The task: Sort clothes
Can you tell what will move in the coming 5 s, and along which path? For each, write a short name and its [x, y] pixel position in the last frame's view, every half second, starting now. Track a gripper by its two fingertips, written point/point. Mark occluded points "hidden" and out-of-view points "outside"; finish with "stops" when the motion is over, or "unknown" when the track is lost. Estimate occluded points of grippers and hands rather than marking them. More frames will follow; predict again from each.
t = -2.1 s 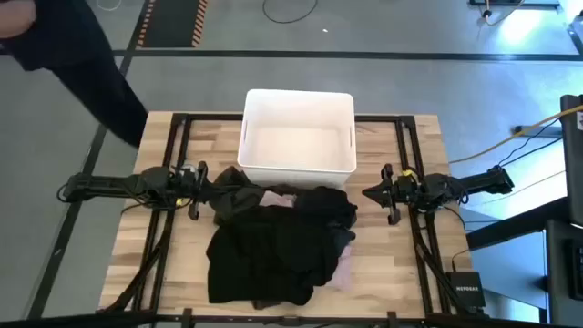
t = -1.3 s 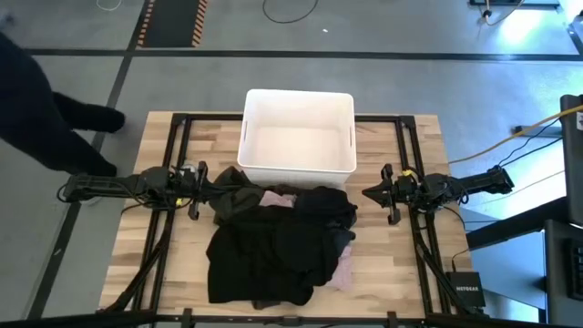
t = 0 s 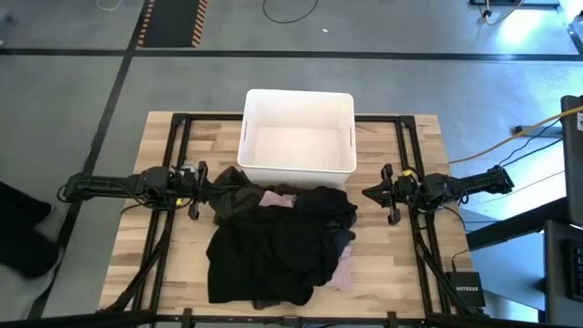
robot's left gripper: [227, 191]/[227, 192] [227, 191]/[227, 192] [227, 191]/[227, 192] [226, 190]/[226, 191] [221, 185]/[220, 185] [214, 177]/[214, 178] [219, 167]/[219, 168] [223, 172]/[223, 173] [227, 177]/[226, 178] stops
robot's right gripper: [362, 194]/[362, 192] [362, 194]/[362, 192] [362, 194]/[362, 192] [362, 192]/[362, 190] [364, 195]/[364, 194] [369, 187]/[368, 185] [373, 175]/[372, 173] [334, 176]/[334, 173] [298, 217]/[297, 206] [280, 250]/[277, 223] [275, 256]/[270, 231]

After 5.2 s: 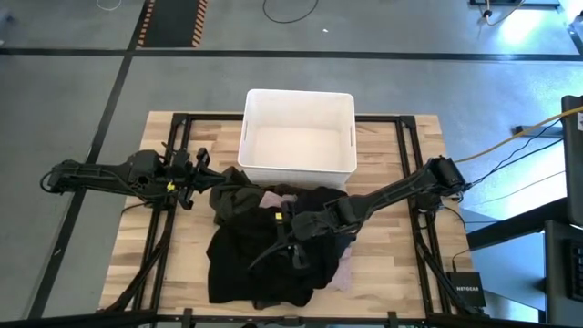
large black garment: [271, 255] [276, 245] [281, 235] [291, 195] [310, 113] [306, 88] [297, 107] [293, 131] [291, 149] stops
robot's right gripper: [274, 252]/[270, 230] [272, 234]/[271, 233] [280, 198]/[280, 197] [297, 115]/[298, 113] [346, 29]/[347, 28] outside [289, 70]/[290, 69] [292, 117]/[292, 116] [292, 124]/[294, 120] [300, 133]/[306, 120] [303, 208]/[302, 192]

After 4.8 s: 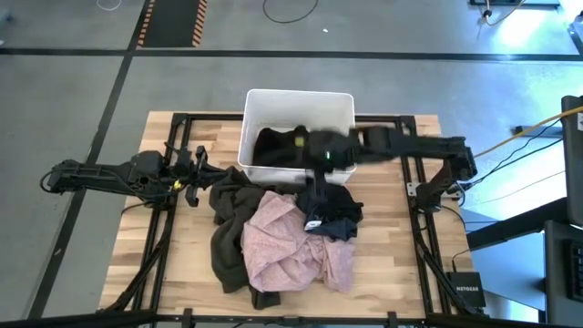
navy blue garment: [326, 217] [326, 217] [326, 216] [325, 215] [324, 214] [318, 205] [313, 198] [302, 179] [302, 133] [303, 102] [308, 126]
small black garment with white tag: [337, 205] [337, 205] [337, 205] [337, 205] [337, 205] [341, 206] [345, 209] stops
robot's right gripper: [296, 182]/[297, 166] [318, 231]/[316, 216] [331, 233]/[329, 219] [326, 231]/[325, 221] [324, 222]/[324, 221] [313, 216]/[313, 215] [301, 204]/[301, 204] [290, 157]/[291, 156] [295, 91]/[295, 90] [309, 82]/[309, 82] [297, 123]/[297, 122]

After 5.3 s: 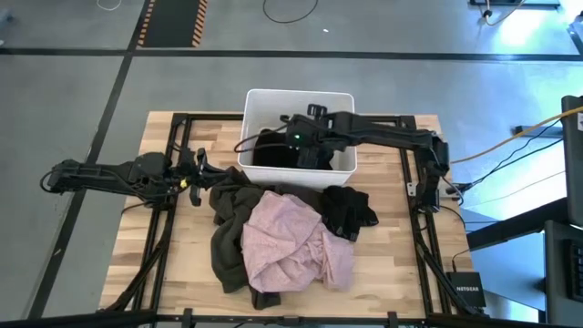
robot's right gripper: [303, 135]/[303, 135] [305, 136]/[306, 134] [307, 136]/[312, 125] [315, 144]/[321, 130] [341, 191]/[344, 174] [360, 214]/[364, 199] [353, 218]/[358, 206] [341, 211]/[345, 199] [341, 210]/[344, 202] [344, 205]/[345, 204] [341, 196]/[341, 195]

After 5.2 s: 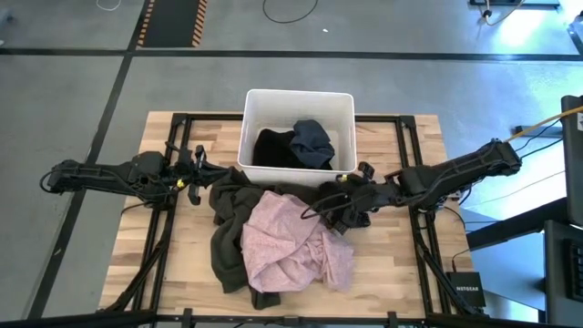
small black garment with white tag: [341, 206] [323, 183] [311, 154] [312, 137] [309, 137] [306, 140] stops
robot's right gripper: [337, 193]/[337, 193] [325, 173]/[325, 173] [321, 123]/[321, 122] [330, 81]/[331, 80] [310, 111]/[310, 110] [304, 121]/[305, 120] [316, 127]/[324, 115] [313, 166]/[319, 150] [305, 231]/[306, 214] [289, 256]/[289, 240] [285, 246]/[285, 239]

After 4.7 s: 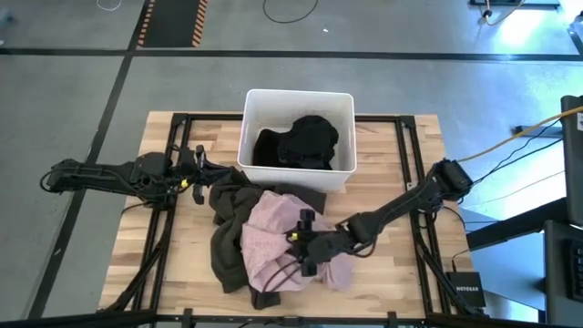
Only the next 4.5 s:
pink shirt: [293, 247] [294, 246] [297, 241] [305, 213] [304, 187] [300, 183] [299, 186] [298, 190] stops
robot's right gripper: [285, 250]/[285, 234] [292, 237]/[292, 235] [300, 221]/[300, 221] [297, 169]/[297, 168] [302, 82]/[302, 81] [297, 102]/[298, 101] [297, 126]/[302, 117] [324, 175]/[326, 159] [346, 216]/[349, 202] [347, 210]/[352, 198]

